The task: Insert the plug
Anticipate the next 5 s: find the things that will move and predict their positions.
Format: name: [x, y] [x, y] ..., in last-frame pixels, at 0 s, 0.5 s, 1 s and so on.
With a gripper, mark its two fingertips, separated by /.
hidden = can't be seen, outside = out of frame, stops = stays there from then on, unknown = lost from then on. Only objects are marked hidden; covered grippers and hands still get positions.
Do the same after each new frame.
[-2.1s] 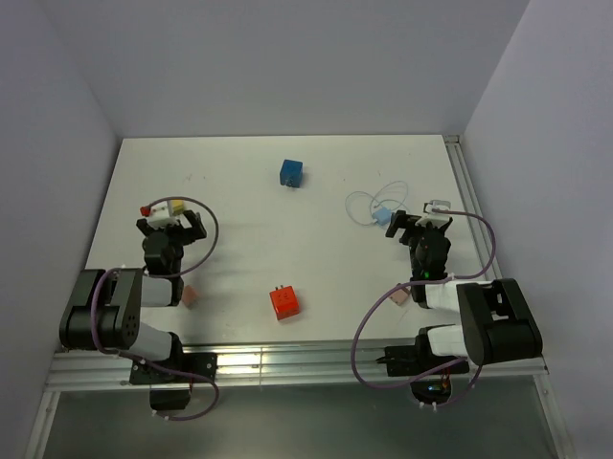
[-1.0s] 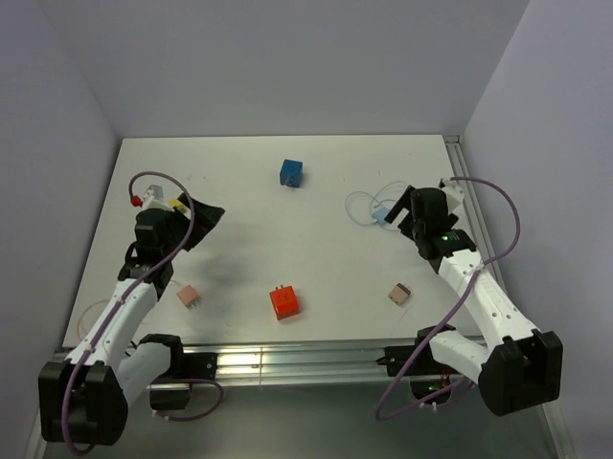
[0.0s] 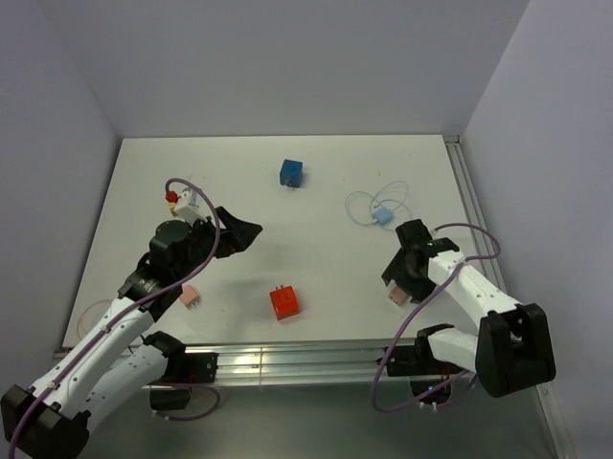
pinkish-brown plug adapter: [399, 295] [380, 284] [344, 275] [318, 281] [314, 288] [314, 291] [315, 289] [311, 272] [298, 256] [293, 250] [287, 244]
robot's left gripper: [239, 232]/[260, 227] [253, 235]/[273, 234] [274, 241]/[291, 242] [298, 272]/[314, 266] [305, 284]/[322, 276] [307, 291]/[320, 285] [316, 291]/[318, 290] [306, 269]/[309, 269] [293, 256]/[294, 257] [285, 256]/[283, 257] [284, 252]/[281, 255]
robot's right gripper: [389, 284]/[411, 300] [386, 281]/[398, 288] [336, 266]/[349, 263] [314, 286]/[324, 277] [311, 295]/[320, 283] [313, 291]/[323, 279] [313, 294]/[325, 280] [346, 264]/[380, 259] [318, 269]/[335, 260] [288, 263]/[293, 257] [286, 254]/[289, 251]

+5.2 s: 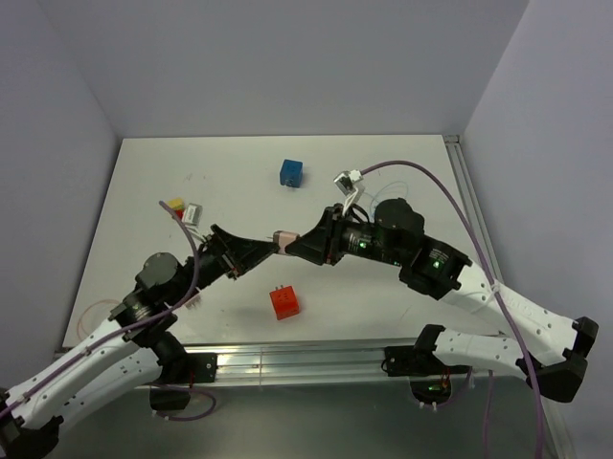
pinkish-brown plug adapter: [285, 242] [293, 270] [294, 287] [290, 294] [289, 294] [289, 294] [300, 282] [313, 275] [312, 277] [302, 279] [298, 284]
robot's left gripper: [269, 248]/[277, 243] [227, 269]/[246, 254] [226, 281]/[246, 268] [229, 290]/[248, 277] [228, 289]/[247, 276] [228, 288]/[247, 276] [242, 295]/[262, 289] [256, 304]/[272, 299] [278, 308]/[287, 304] [264, 295]/[274, 290] [259, 306]/[269, 301]
robot's right gripper: [287, 246]/[292, 243] [294, 269]/[303, 266] [289, 292]/[298, 288] [286, 294]/[295, 291] [286, 293]/[294, 290] [286, 292]/[295, 289] [293, 286]/[302, 284] [312, 269]/[321, 268] [316, 275]/[325, 274] [300, 280]/[308, 276] [295, 284]/[303, 280]

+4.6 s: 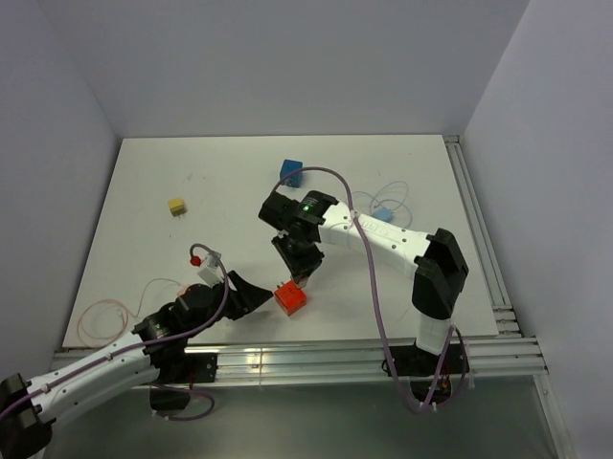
robot's left gripper: [260, 297]/[271, 293] [260, 305]/[271, 300] [263, 304]/[273, 299] [265, 304]/[275, 300] [266, 306]/[276, 302] [267, 306]/[277, 302] [263, 302]/[275, 298] [253, 302]/[273, 295] [260, 285]/[280, 279] stops
robot's right gripper: [298, 280]/[306, 276] [294, 286]/[302, 282] [291, 287]/[299, 283] [291, 287]/[299, 282] [290, 288]/[297, 283] [289, 293]/[297, 288] [277, 293]/[295, 282] [280, 271]/[312, 259] [362, 200]/[386, 212] [370, 205]/[388, 218] [375, 213]/[387, 220]

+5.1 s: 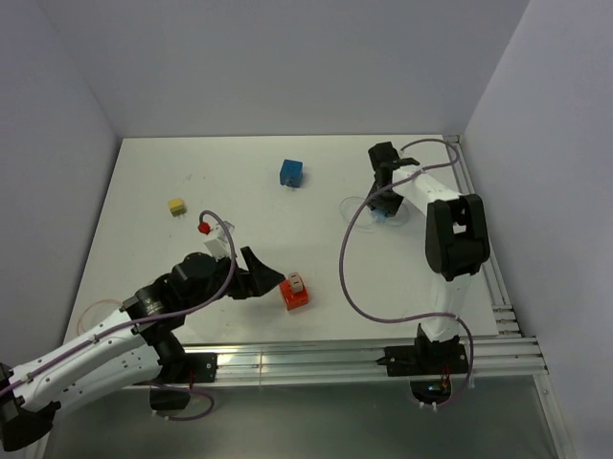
light blue charger with cable: [379, 212] [351, 234] [329, 268] [319, 283] [319, 273] [306, 264] [301, 267] [304, 268] stops
robot's left gripper: [262, 277]/[283, 276] [275, 248]/[291, 245] [306, 274]/[318, 270] [317, 287]/[323, 285] [316, 275]/[319, 274] [306, 266]/[305, 267] [302, 267]/[299, 270] [307, 270]/[305, 272] [300, 266]/[299, 271] [308, 271]/[308, 272] [304, 268]/[304, 270]
robot's right gripper: [374, 209]/[387, 215] [341, 240]/[355, 232] [318, 293]/[325, 279] [314, 292]/[321, 277] [319, 284]/[342, 267] [321, 264]/[329, 261] [309, 261]/[313, 257] [302, 263]/[304, 261] [308, 266]/[310, 264] stops

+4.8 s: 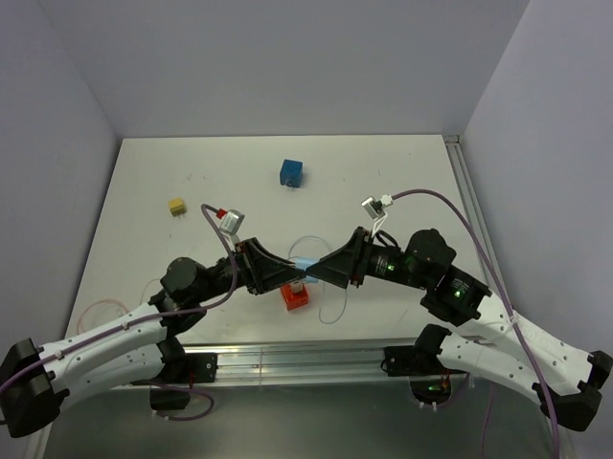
pinkish-brown plug adapter: [296, 283] [296, 283] [296, 283] [296, 283] hidden hidden hidden hidden [304, 273] [305, 278] [305, 283]
red cube socket: [294, 295] [294, 295] [294, 295] [294, 295] [295, 294] [297, 291] [301, 290] [304, 289] [306, 290] [312, 296] [313, 303]
light blue charger with cable: [306, 270] [310, 267] [361, 249] [374, 252] [378, 254] [375, 256] [375, 257] [370, 261] [361, 269] [342, 291] [331, 297]
robot's left gripper: [305, 269]/[304, 271] [305, 265]/[304, 269] [272, 277]/[294, 277] [275, 300]/[302, 312] [280, 289]/[308, 306] [277, 277]/[305, 294] [289, 280]/[309, 291] [285, 284]/[306, 296] [288, 285]/[306, 295] [294, 289]/[309, 298] [297, 301]/[309, 303]
robot's right gripper: [307, 268]/[311, 264] [307, 265]/[310, 264] [373, 246]/[382, 248] [379, 251]/[388, 252] [376, 253]/[385, 253] [374, 255]/[383, 255] [373, 256]/[382, 256] [371, 258]/[380, 258] [367, 261]/[376, 261] [339, 292]/[347, 288] [327, 299]/[335, 293]

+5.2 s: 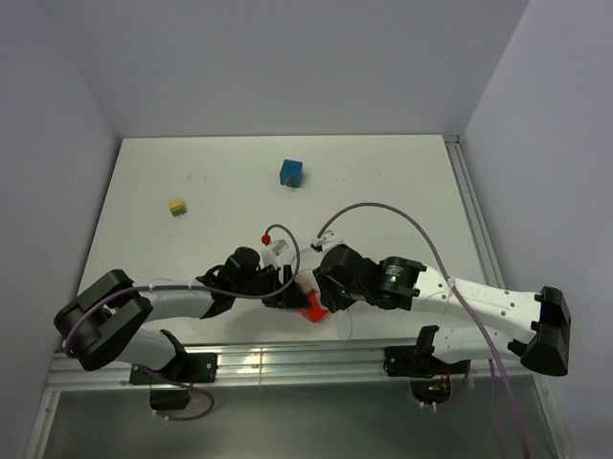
pinkish-brown plug adapter: [305, 285] [304, 282] [303, 281] [303, 281] [304, 281] [303, 279] [301, 271] [301, 268] [302, 266] [304, 267] [310, 267]
red cube socket: [314, 306] [312, 305] [311, 303] [312, 303] [312, 303] [312, 302] hidden hidden hidden [311, 289] [312, 287]
robot's left gripper: [298, 303]/[310, 304] [298, 301]/[309, 302] [297, 300]/[308, 301] [298, 300]/[309, 300] [299, 300]/[309, 300] [299, 298]/[309, 298] [300, 287]/[310, 288] [300, 283]/[310, 284] [296, 283]/[307, 284] [297, 286]/[307, 288] [291, 300]/[305, 302]

